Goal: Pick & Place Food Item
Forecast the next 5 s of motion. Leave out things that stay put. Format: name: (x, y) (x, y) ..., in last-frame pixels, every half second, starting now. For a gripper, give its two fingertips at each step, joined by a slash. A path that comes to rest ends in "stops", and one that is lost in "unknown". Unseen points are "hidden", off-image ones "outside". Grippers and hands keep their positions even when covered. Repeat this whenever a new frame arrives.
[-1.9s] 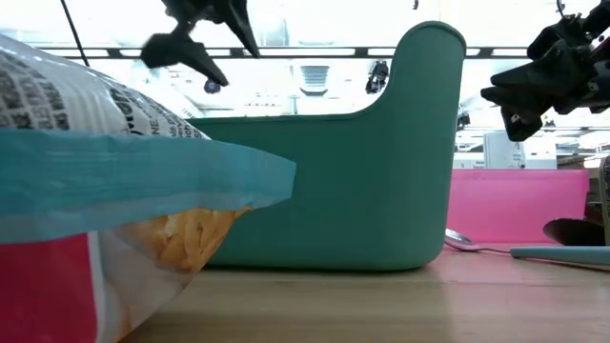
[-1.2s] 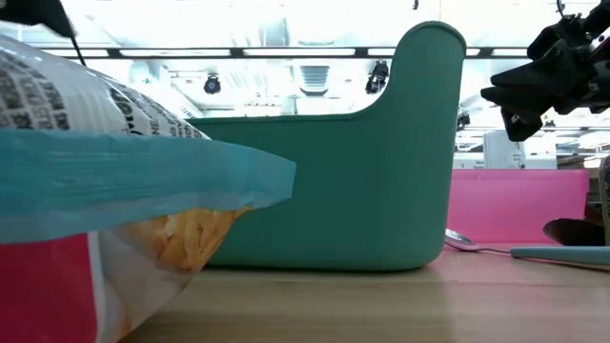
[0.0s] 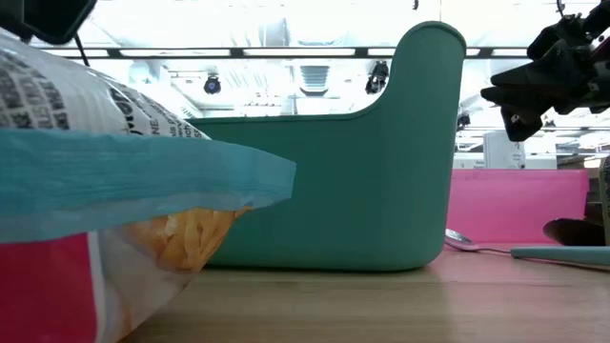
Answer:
teal plastic bin: (315, 171) (328, 137) (332, 120) (307, 157) stops
bag of shredded cheese: (88, 189) (87, 189) (86, 188) (81, 185) (82, 185) (83, 186) (84, 191) (77, 197) (66, 194) (62, 125) (62, 38)
robot's left gripper: (18, 134)/(88, 37) (30, 219)/(121, 146) (25, 212)/(117, 137) (46, 148)/(125, 54) outside/(90, 83) (18, 225)/(104, 148) (51, 243)/(111, 191) (73, 224)/(88, 211) (97, 175)/(98, 174) (128, 68)/(128, 67) outside

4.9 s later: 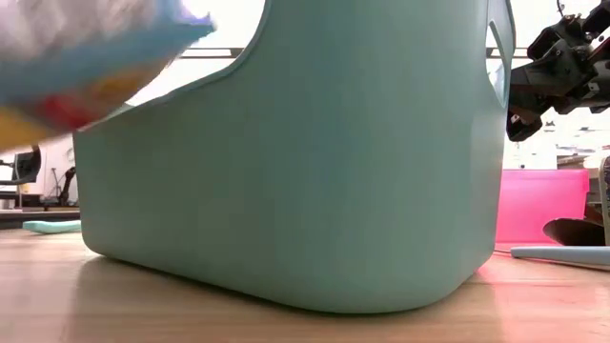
robot's left gripper: outside outside outside (289, 51)/(289, 51) (287, 91)/(288, 91) (292, 128)/(292, 128) (284, 133)/(304, 119) (283, 120)/(317, 92) (285, 66)/(311, 37) (307, 39)/(326, 9) (303, 24)/outside

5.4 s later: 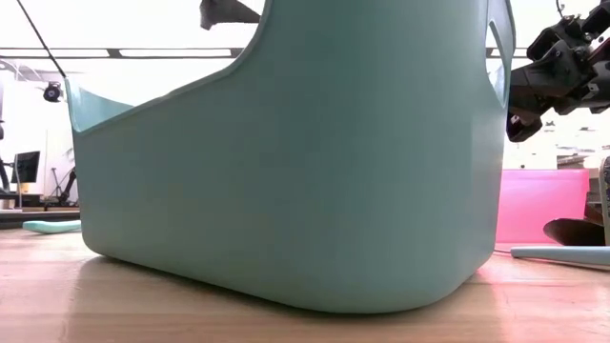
robot's left gripper: (270, 21)/outside (229, 18)/outside (193, 24)/outside (195, 35)/outside (197, 59)/(197, 23) (181, 52)/(185, 18) (185, 35)/outside (98, 47)/(118, 20) outside outside outside

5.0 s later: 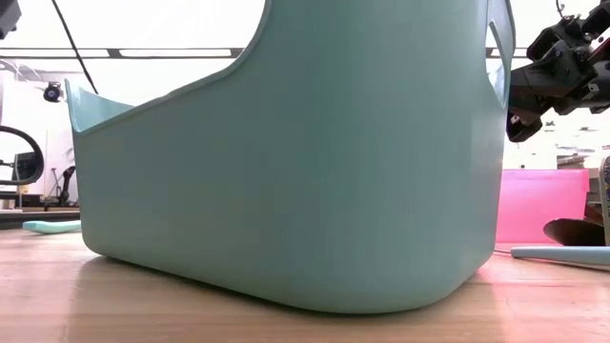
robot's left gripper: outside outside outside outside outside outside outside outside (123, 24)/(121, 4) (218, 39)/(217, 21) (252, 99)/(254, 89)

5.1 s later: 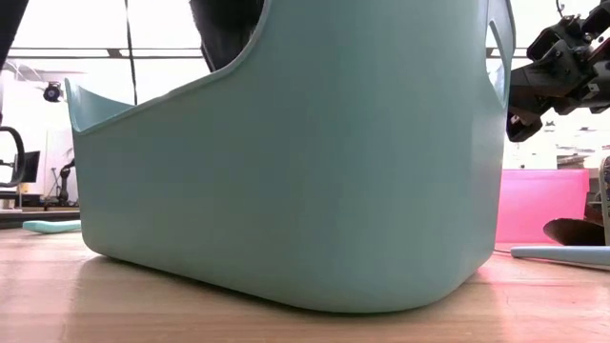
robot's left gripper: (255, 112)/(257, 104) (250, 147)/(255, 138) (255, 145)/(264, 128) (234, 90)/(243, 60) (144, 45)/(170, 24) (26, 38)/(76, 28) outside outside outside outside outside

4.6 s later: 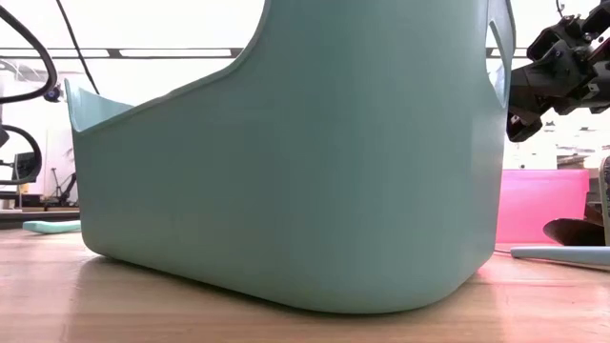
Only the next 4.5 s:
green-labelled spice jar: hidden hidden hidden (53, 41) (146, 47) (172, 83) (172, 101) hidden hidden hidden
robot's left gripper: outside outside outside/(1, 129) (131, 51)/(153, 29) (187, 33)/(210, 10) (211, 71)/(237, 55) (223, 87)/(250, 71) (227, 105)/(256, 90) (224, 108)/(264, 87) (225, 77)/(265, 49)

